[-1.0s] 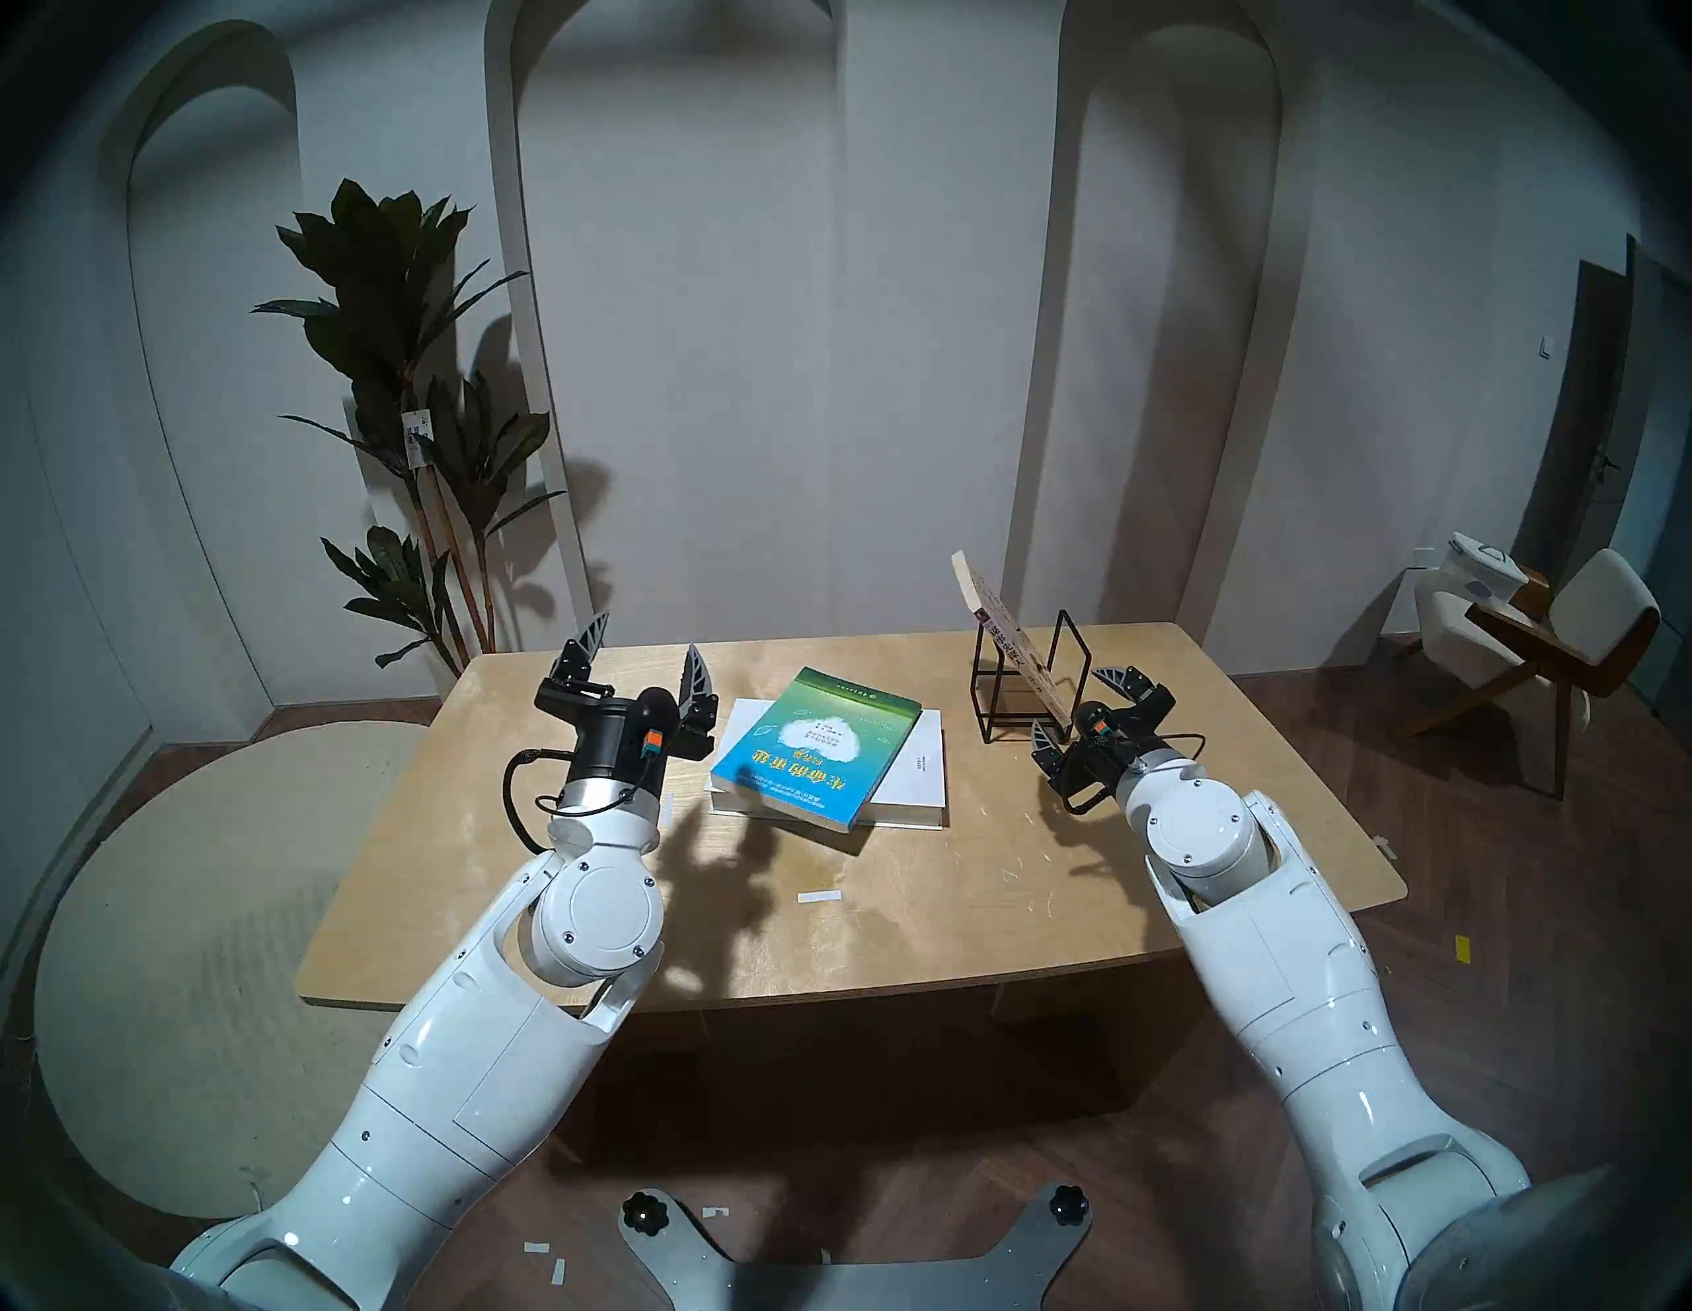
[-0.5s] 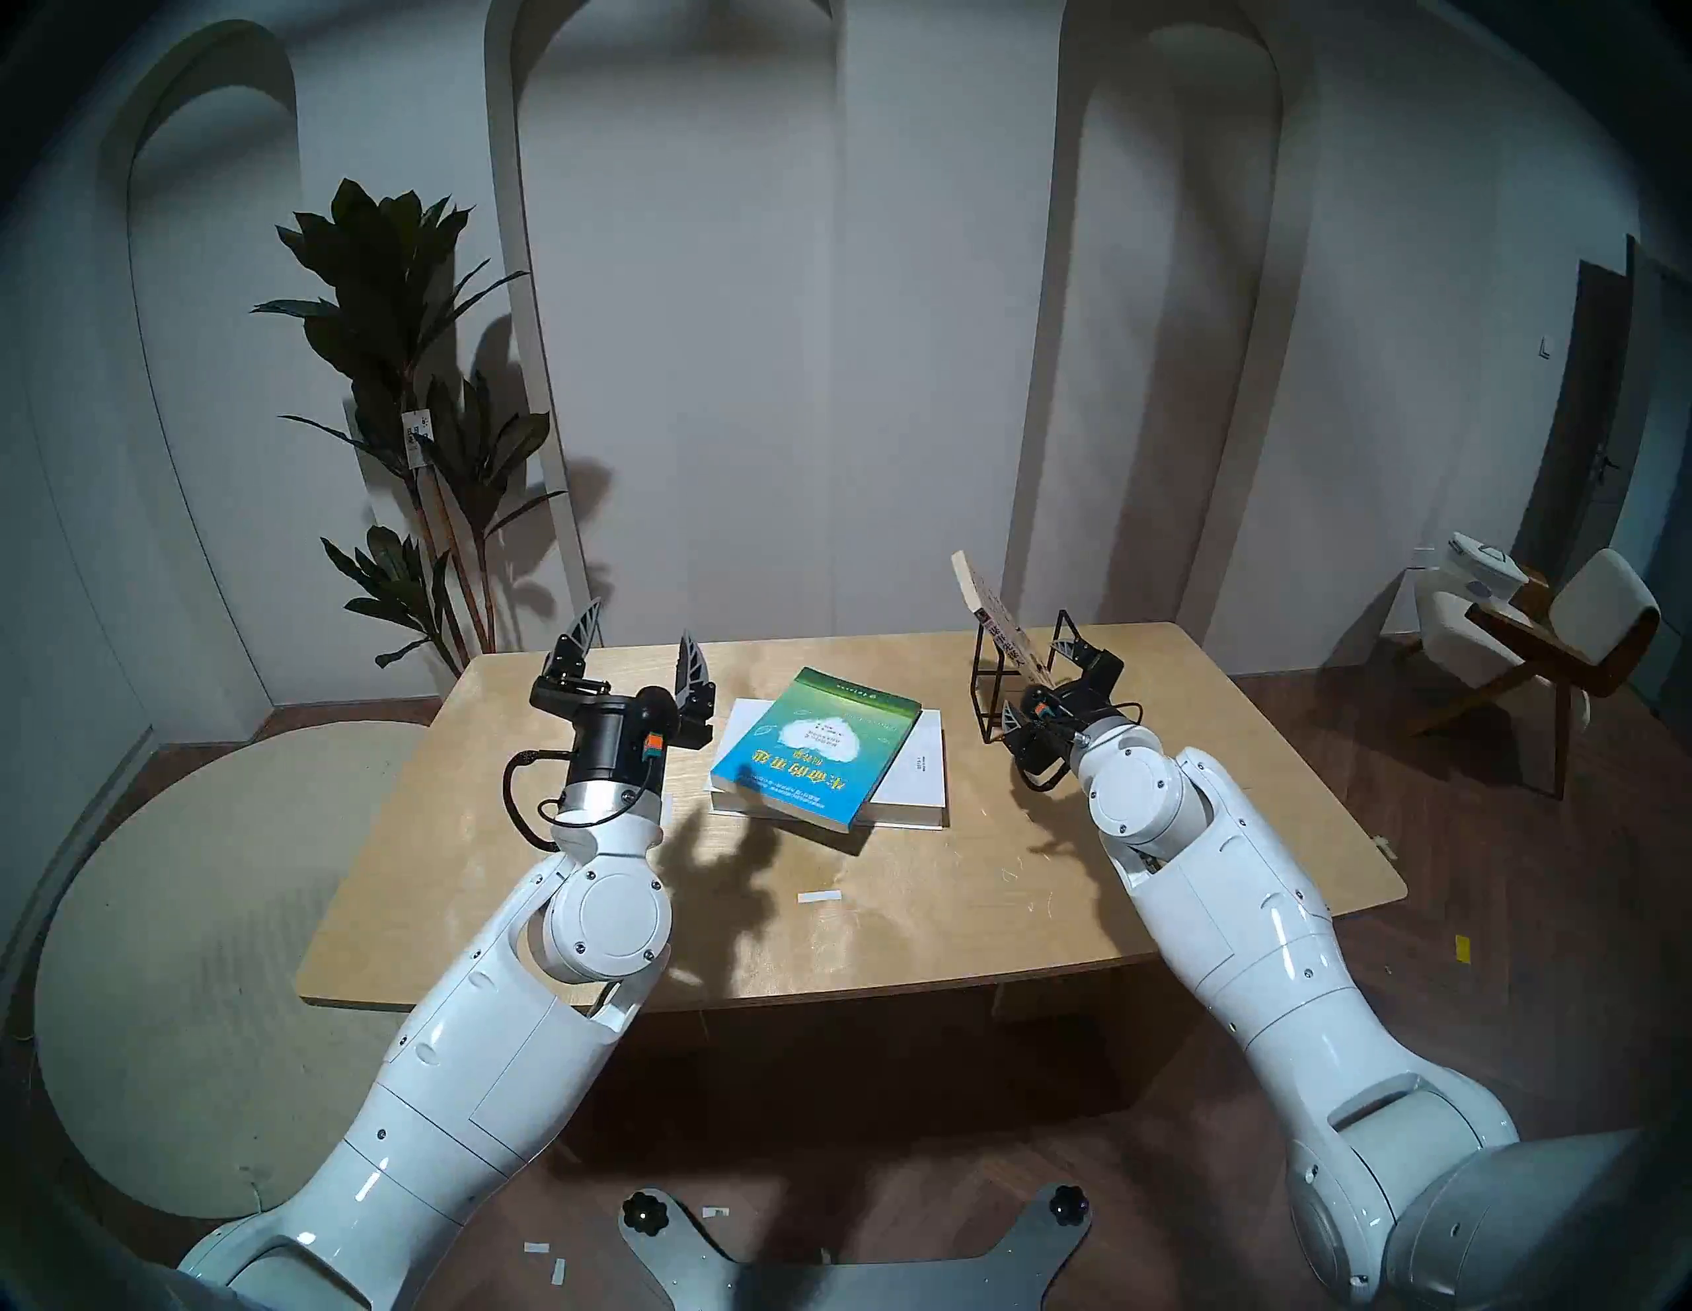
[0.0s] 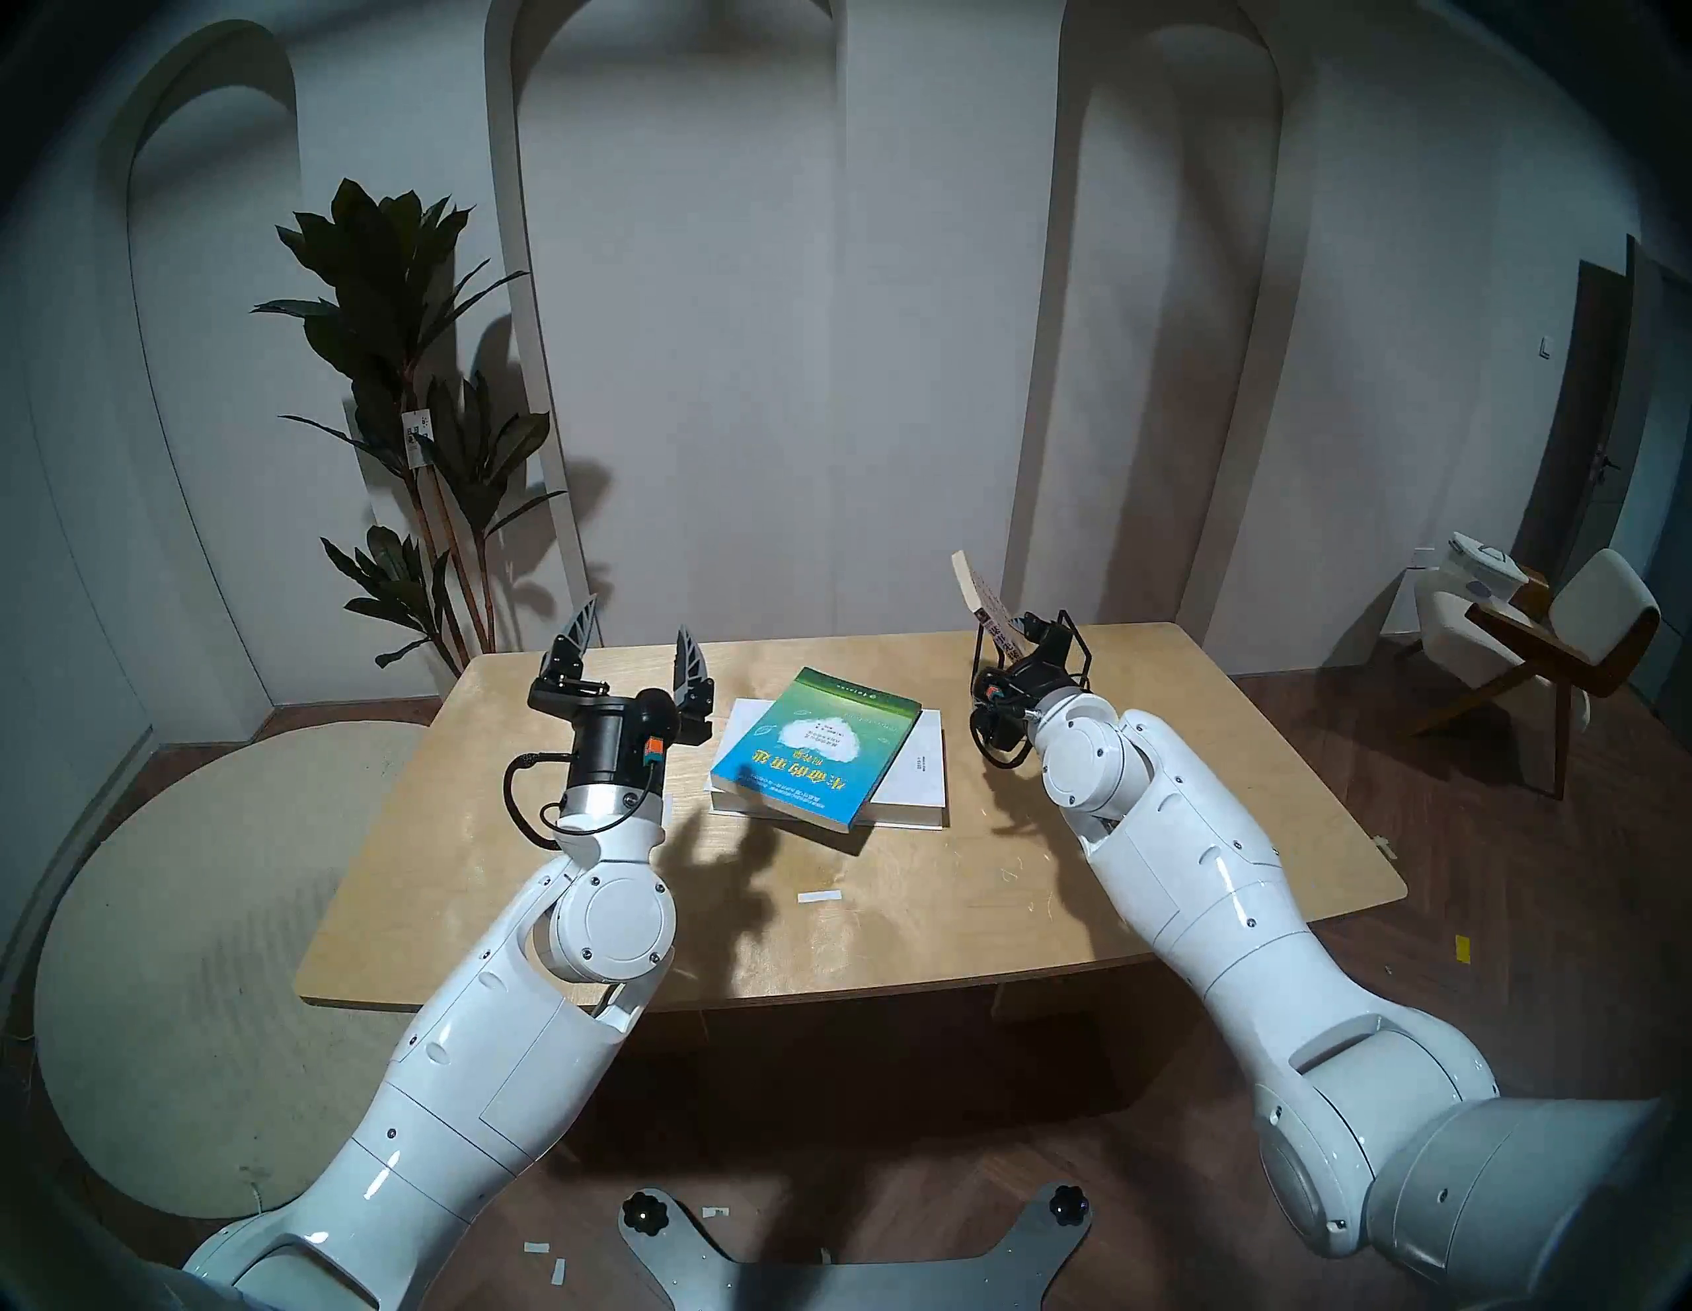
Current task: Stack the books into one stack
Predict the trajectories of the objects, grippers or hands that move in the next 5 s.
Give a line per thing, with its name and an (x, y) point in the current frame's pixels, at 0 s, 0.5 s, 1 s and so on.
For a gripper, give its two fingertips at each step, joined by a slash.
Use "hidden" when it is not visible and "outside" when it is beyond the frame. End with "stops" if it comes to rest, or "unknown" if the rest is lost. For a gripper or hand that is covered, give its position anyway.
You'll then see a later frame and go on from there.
beige illustrated book: (1015, 648) (1015, 648) (1016, 644) (1020, 626) (1031, 598) (1004, 531) (874, 509) (797, 609) (815, 696) (839, 715) (835, 721)
black wire book rack: (1028, 677) (1028, 677) (1034, 673) (1049, 661) (1060, 663) stops
robot's right gripper: (994, 619)/(966, 678) (981, 594)/(955, 652) (995, 599)/(976, 640) (1001, 606)/(994, 617) (1021, 570)/(1012, 580) (998, 512)/(988, 522) (858, 481)/(850, 493) (774, 614)/(769, 627) (796, 693)/(794, 707) (826, 724)/(825, 738) (817, 731)/(817, 745)

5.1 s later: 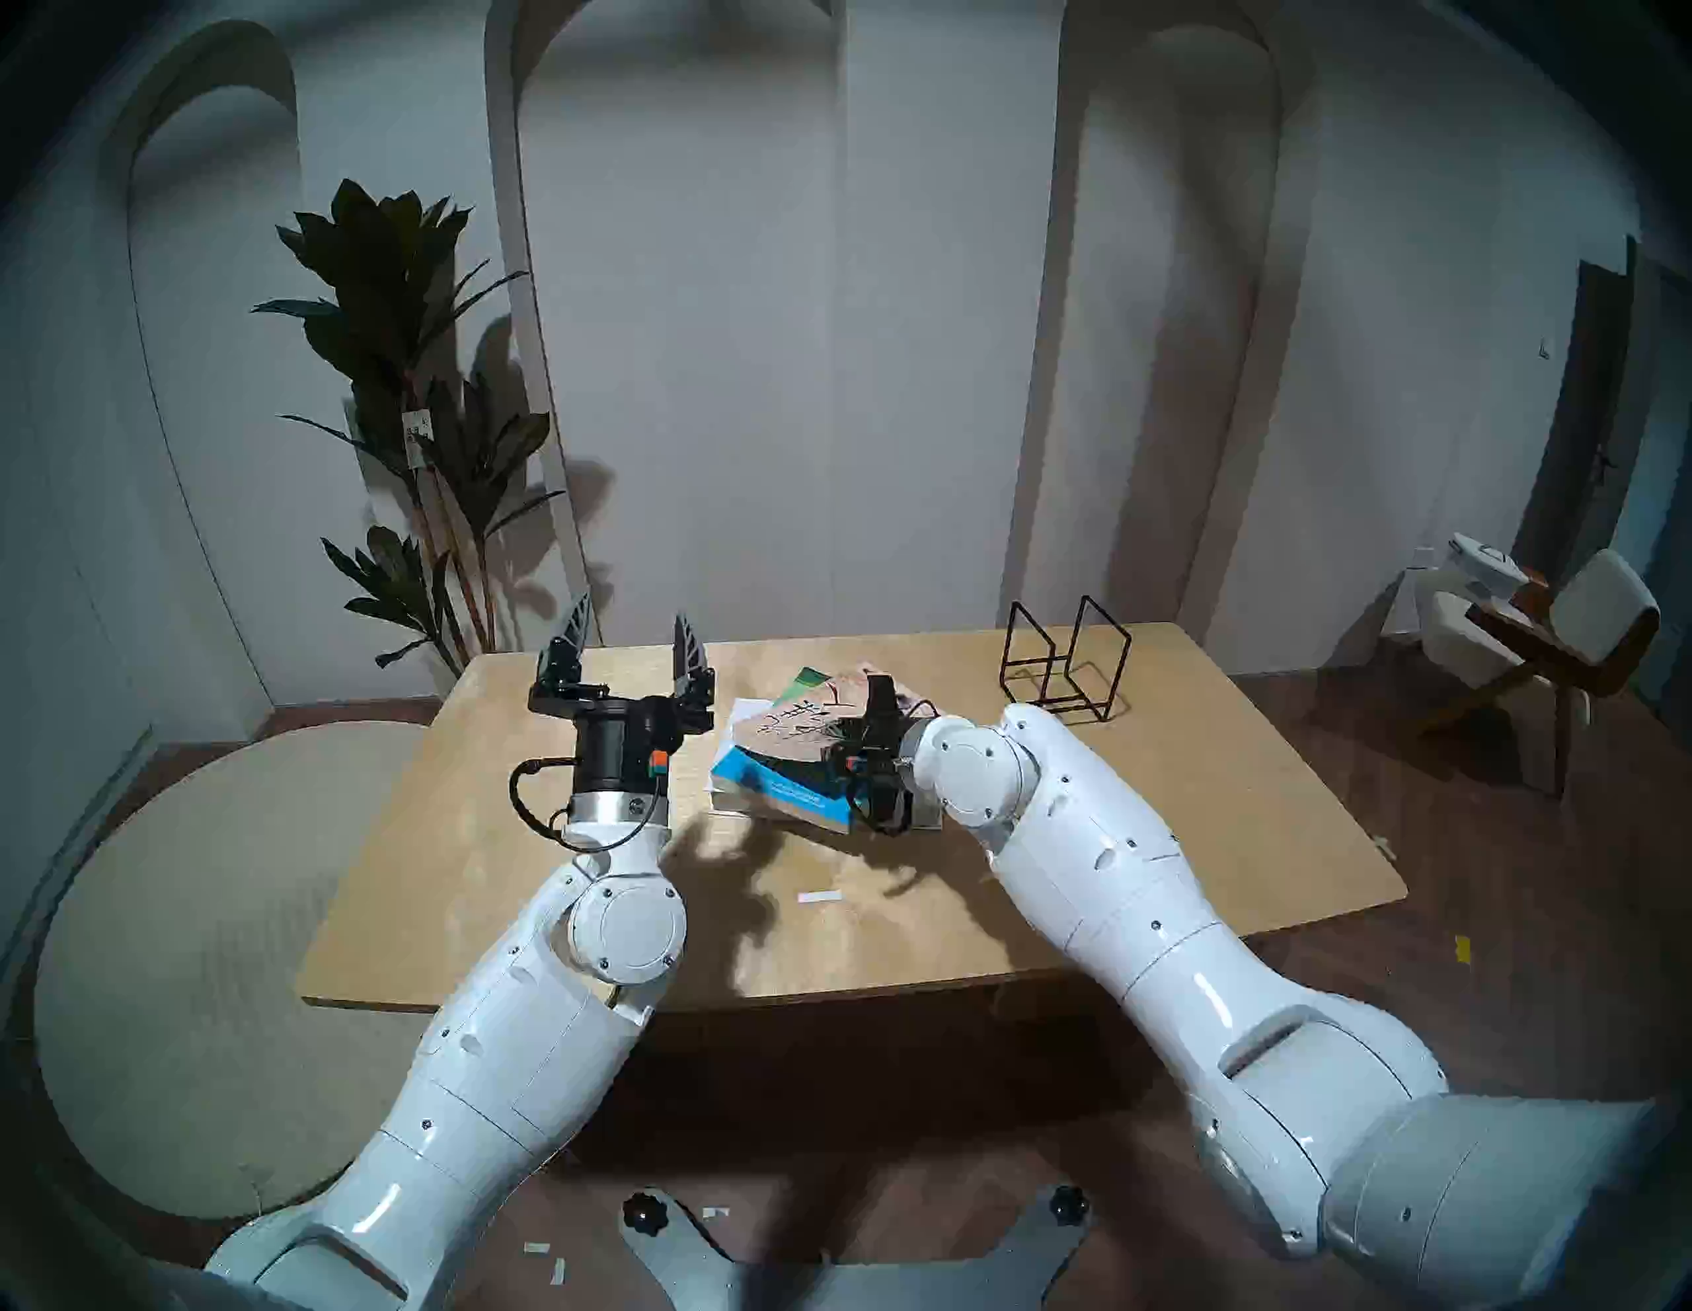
robot's right gripper: (813, 733)/(814, 747) (795, 726)/(795, 742) (786, 710)/(770, 778) (841, 735)/(815, 793) (822, 736)/(792, 789) (758, 754)/(725, 804) (786, 668)/(739, 708) (883, 604)/(827, 624) (975, 605)/(914, 611) (1008, 621)/(946, 623) (1005, 620)/(944, 624)

